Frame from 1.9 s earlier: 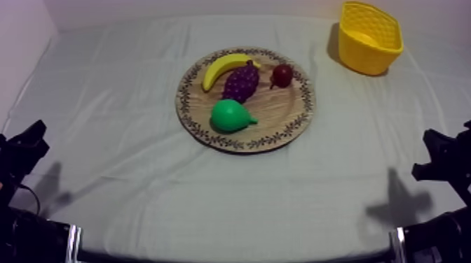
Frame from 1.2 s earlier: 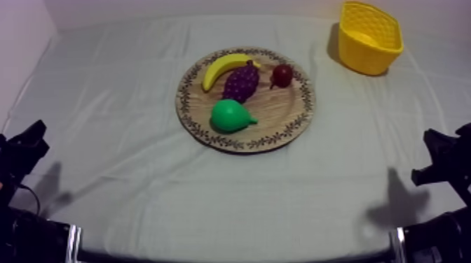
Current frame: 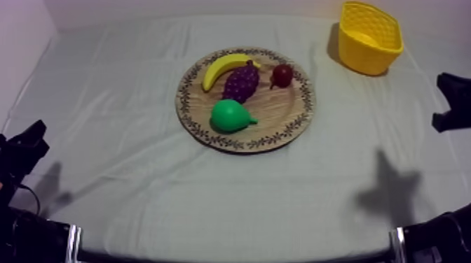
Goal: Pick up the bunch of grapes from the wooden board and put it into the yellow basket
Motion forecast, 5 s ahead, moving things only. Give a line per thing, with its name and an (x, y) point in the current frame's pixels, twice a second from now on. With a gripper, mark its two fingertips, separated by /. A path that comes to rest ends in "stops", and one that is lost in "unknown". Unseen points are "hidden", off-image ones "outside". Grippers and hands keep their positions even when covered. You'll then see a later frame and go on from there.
robot's right gripper: (442, 84)/(443, 84) (438, 44)/(439, 44) outside outside outside outside outside outside (251, 13)/(252, 13) (251, 9)/(252, 9) (229, 20)/(274, 17)

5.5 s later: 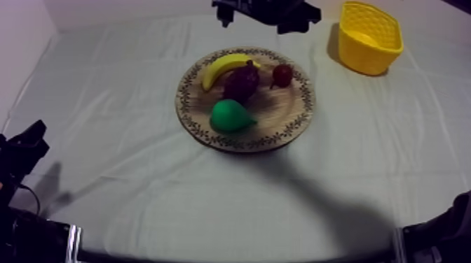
purple bunch of grapes: (241, 83) (241, 83) (241, 83) (241, 83) (241, 84) (241, 85) (243, 85) (248, 81) (269, 73) (320, 71) (381, 79)
green toy pear: (231, 116) (231, 116) (231, 116) (231, 116) (230, 117) (231, 117) (232, 117) (233, 118) (233, 110) (245, 93) (254, 90)
robot's right gripper: (223, 35)/(278, 28) (222, 61)/(272, 51) (218, 87)/(264, 76) (220, 92)/(263, 82) (219, 94)/(260, 84) (220, 95)/(259, 86) (225, 93)/(256, 86) (229, 89)/(260, 82) (247, 81)/(281, 72) (298, 80)/(332, 66) (365, 90)/(398, 76)

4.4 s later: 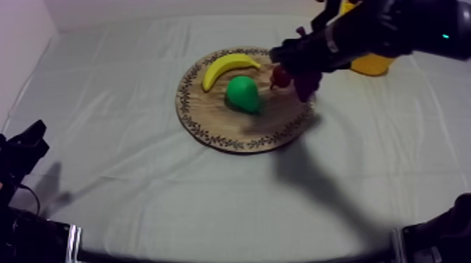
purple bunch of grapes: (305, 68) (377, 84) (397, 56) (418, 27) (421, 6) (401, 1) (387, 8) (376, 17) (373, 19) (368, 27) (364, 43)
green toy pear: (243, 94) (256, 89) (248, 97) (240, 105) (237, 112) (239, 117) stops
robot's right gripper: (286, 77)/(321, 64) (354, 92)/(387, 78) (403, 58)/(437, 52) (417, 22)/(449, 25) outside outside (370, 7)/(396, 12) (357, 19)/(383, 23) (354, 20)/(380, 23) (351, 17)/(385, 22) (352, 17)/(388, 22)

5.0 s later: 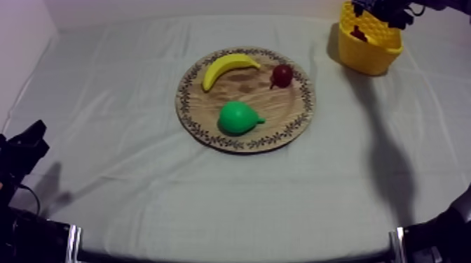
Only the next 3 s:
robot's right gripper: (352, 17)/(388, 22) (375, 20)/(405, 26) (413, 30)/(429, 34) (420, 80)/(423, 80) (423, 131)/(424, 131) (439, 141)/(439, 141) (435, 142)/(436, 142)

